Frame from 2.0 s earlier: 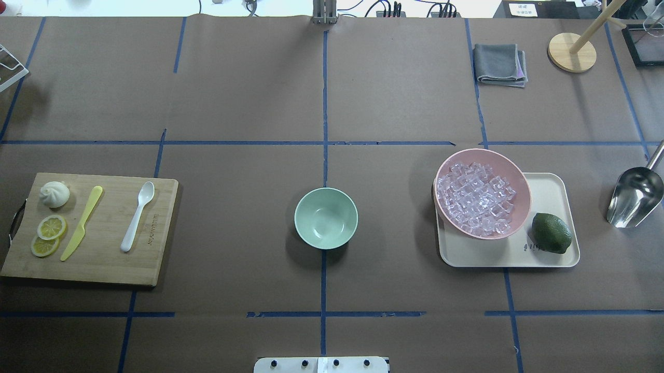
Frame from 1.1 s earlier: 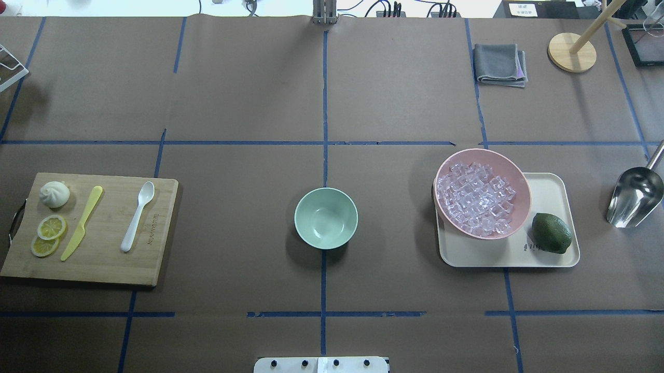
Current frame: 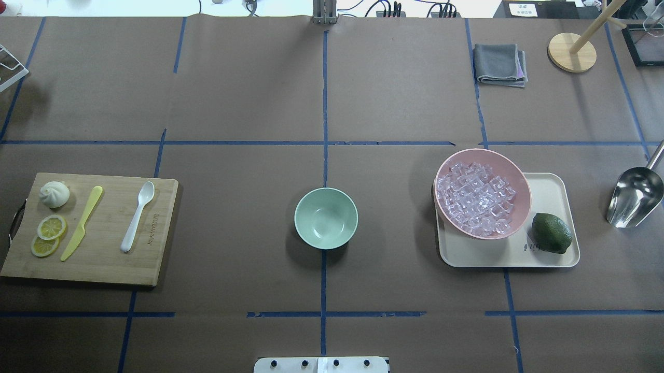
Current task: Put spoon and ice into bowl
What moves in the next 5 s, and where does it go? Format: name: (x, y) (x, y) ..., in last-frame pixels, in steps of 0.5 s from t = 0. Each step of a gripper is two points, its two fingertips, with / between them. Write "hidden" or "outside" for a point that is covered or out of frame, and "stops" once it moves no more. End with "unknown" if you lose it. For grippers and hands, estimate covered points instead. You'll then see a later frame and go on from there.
white plastic spoon: (138, 216) (138, 216) (138, 216) (138, 216) (138, 215) (134, 215) (146, 213) (228, 228) (300, 244) (320, 241) (321, 235)
robot's left gripper: outside outside/(10, 169) (88, 183)/(125, 194) (114, 197)/(148, 210) (123, 201)/(153, 213) (133, 208)/(143, 212) (144, 205)/(149, 207) (221, 211)/(228, 211) (298, 238)/(304, 238) (316, 234)/(323, 234) (317, 225)/(324, 225)

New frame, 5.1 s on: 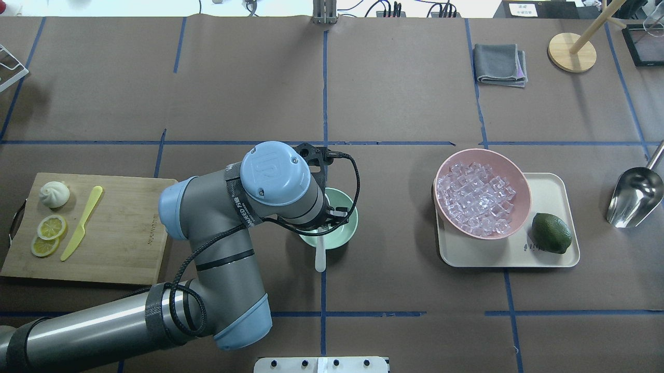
robot's left gripper: (317, 225)/(324, 225) (306, 221)/(334, 223) (276, 205)/(311, 206) (218, 204)/(253, 203) (175, 208)/(216, 206) stops
robot's right gripper: outside outside outside (548, 157)/(586, 167) (472, 173)/(512, 189) (464, 185)/(505, 200) (472, 192)/(512, 206) (470, 197)/(508, 210) (470, 200)/(502, 211) (472, 201)/(500, 210) (479, 202)/(493, 207)

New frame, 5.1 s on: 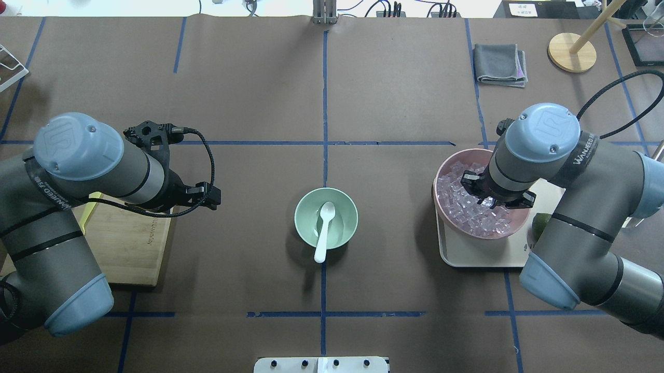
clear ice cube: (487, 201) (437, 195) (384, 196) (343, 208) (333, 216) (333, 220) (332, 224) stops
robot's left gripper: (170, 208)/(213, 205) (171, 209)/(213, 205) (171, 208)/(213, 205) (171, 208)/(214, 205) (172, 208)/(214, 204) (172, 208)/(215, 203) (162, 212)/(205, 207) (130, 214)/(174, 215) (57, 177)/(101, 188) outside outside
robot's right gripper: (480, 201)/(492, 205) (452, 181)/(461, 185) (375, 195)/(384, 200) (334, 207)/(343, 212) (323, 205)/(339, 215) (327, 179)/(357, 200) (421, 153)/(457, 176) (521, 155)/(561, 166) (629, 161)/outside outside outside

